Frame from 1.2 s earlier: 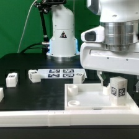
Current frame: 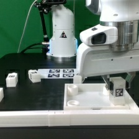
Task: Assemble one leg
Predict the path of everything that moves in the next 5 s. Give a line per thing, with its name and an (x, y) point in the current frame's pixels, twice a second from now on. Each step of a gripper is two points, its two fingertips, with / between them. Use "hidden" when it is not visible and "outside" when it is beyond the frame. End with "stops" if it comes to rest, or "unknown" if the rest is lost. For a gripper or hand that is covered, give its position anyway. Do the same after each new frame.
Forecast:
gripper: (113, 89)/(124, 87) (112, 88)/(124, 89) (113, 87)/(123, 90) (110, 85)/(131, 91) (110, 88)/(137, 88) (109, 90)/(133, 86) (115, 90)/(124, 88) (113, 90)/(125, 89) (112, 89)/(124, 90) (110, 88)/(125, 91) (107, 87)/(134, 88)

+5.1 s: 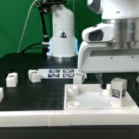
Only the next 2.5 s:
white table leg with tags: (118, 93) (118, 93) (118, 92) (117, 92) (115, 92) (113, 91)
white square tabletop: (96, 99) (96, 99) (96, 99) (95, 98) (93, 97) (92, 96)
gripper: (107, 88)/(134, 87) (108, 91)/(130, 86) (111, 91)/(127, 86) (114, 89)/(124, 87) (113, 87)/(125, 88) (106, 86)/(116, 89)

